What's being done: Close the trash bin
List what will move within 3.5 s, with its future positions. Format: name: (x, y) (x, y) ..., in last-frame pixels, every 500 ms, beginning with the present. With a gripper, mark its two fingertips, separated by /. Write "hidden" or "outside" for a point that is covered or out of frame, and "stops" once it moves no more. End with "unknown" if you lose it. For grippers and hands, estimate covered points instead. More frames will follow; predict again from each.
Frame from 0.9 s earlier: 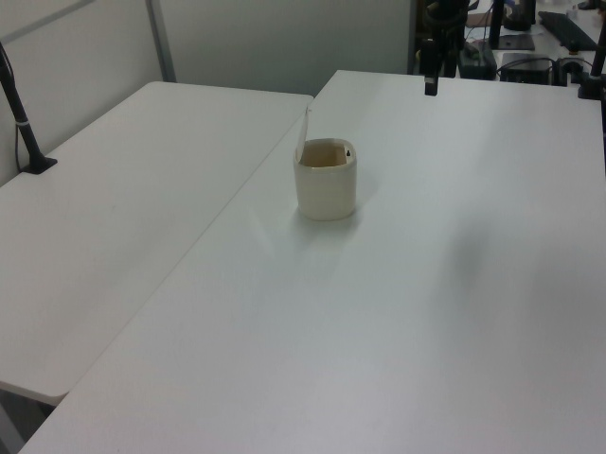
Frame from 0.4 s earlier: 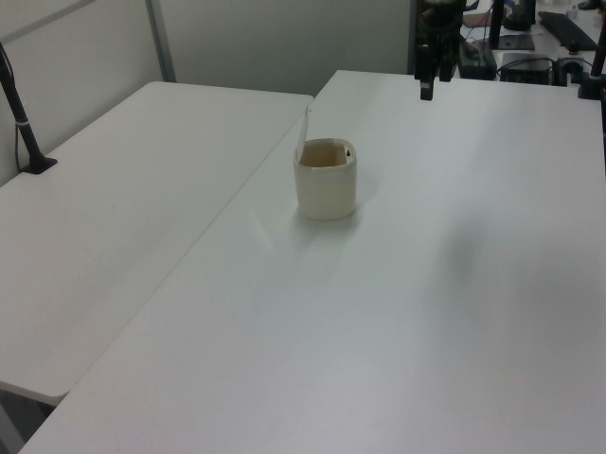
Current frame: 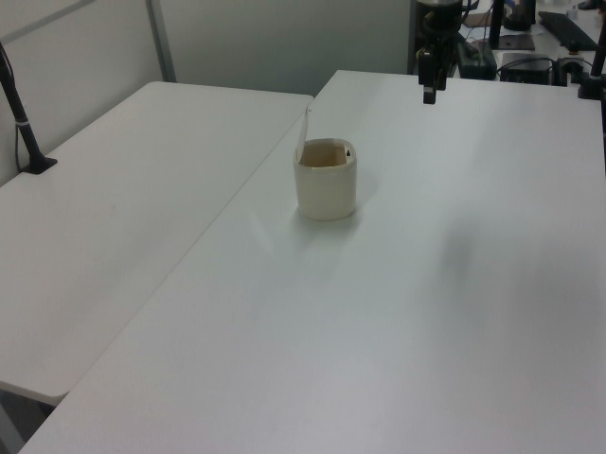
cream trash bin lid: (303, 135) (303, 135) (303, 135) (303, 135) (312, 142) (323, 151) stops
gripper: (440, 90)/(429, 103) (382, 89)/(382, 89) (314, 82)/(314, 82) (290, 99)/(290, 99) (325, 126)/(325, 126) (347, 156)/(346, 156) (347, 156)/(347, 156) (399, 120)/(393, 132)

